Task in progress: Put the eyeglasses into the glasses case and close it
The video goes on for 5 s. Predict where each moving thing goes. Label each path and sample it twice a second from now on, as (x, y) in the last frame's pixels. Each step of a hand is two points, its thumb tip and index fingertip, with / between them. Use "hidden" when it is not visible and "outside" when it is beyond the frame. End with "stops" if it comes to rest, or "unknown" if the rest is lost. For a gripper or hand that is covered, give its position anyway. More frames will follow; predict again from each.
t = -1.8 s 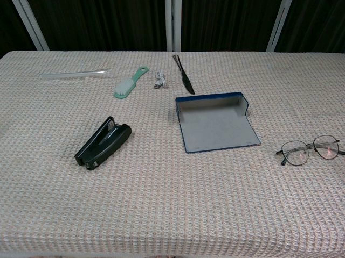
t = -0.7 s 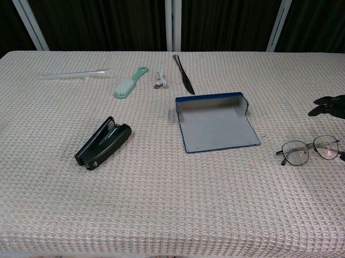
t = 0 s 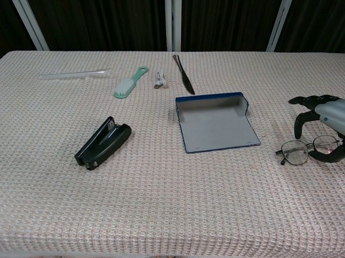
wire-rimmed eyeglasses: (310, 150) (310, 150) (312, 150) (310, 144) (286, 131) (245, 123) (216, 119) (211, 114) (208, 115) stops
five-fingered robot hand: (310, 153)/(298, 137) (310, 150)/(303, 141) (311, 148)/(309, 144) (310, 142)/(309, 139) (287, 129)/(285, 125) (246, 120)/(244, 117) (217, 116)/(216, 112) (210, 111)/(209, 108) (207, 112)/(206, 109) (211, 108)/(204, 106) (214, 104)/(199, 79)

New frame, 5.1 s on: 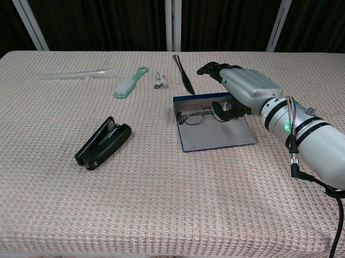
wire-rimmed eyeglasses: (207, 113) (207, 113) (207, 113) (207, 113) (206, 112) (202, 110) (199, 109) (197, 108) stops
blue glasses case: (213, 121) (213, 121) (213, 121) (213, 121) (213, 121) (211, 121) (207, 120) (205, 119) stops
five-fingered robot hand: (215, 103)/(198, 73) (230, 109)/(209, 99) (232, 113)/(210, 111) (227, 111)/(207, 109) (224, 110)/(206, 108) (219, 110)/(201, 107) (214, 111)/(197, 106) (216, 111)/(197, 99) (238, 127)/(215, 91) (240, 143)/(215, 97) (233, 142)/(209, 99)

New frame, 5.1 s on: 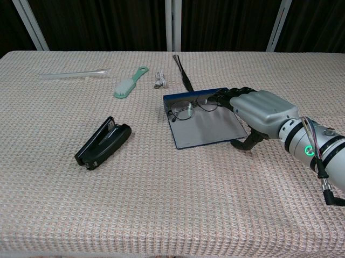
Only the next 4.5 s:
wire-rimmed eyeglasses: (195, 106) (188, 102) (188, 102) (195, 111) (223, 127) (222, 130) hidden hidden hidden hidden
blue glasses case: (204, 118) (196, 107) (195, 106) (201, 113) (229, 127) (225, 127) (216, 125) stops
five-fingered robot hand: (232, 141)/(208, 99) (221, 126)/(200, 91) (216, 123)/(204, 113) (222, 119)/(211, 104) (253, 124)/(241, 108) (243, 114)/(234, 101) (228, 116)/(210, 87) (232, 106)/(217, 57) (271, 82)/(259, 25) outside

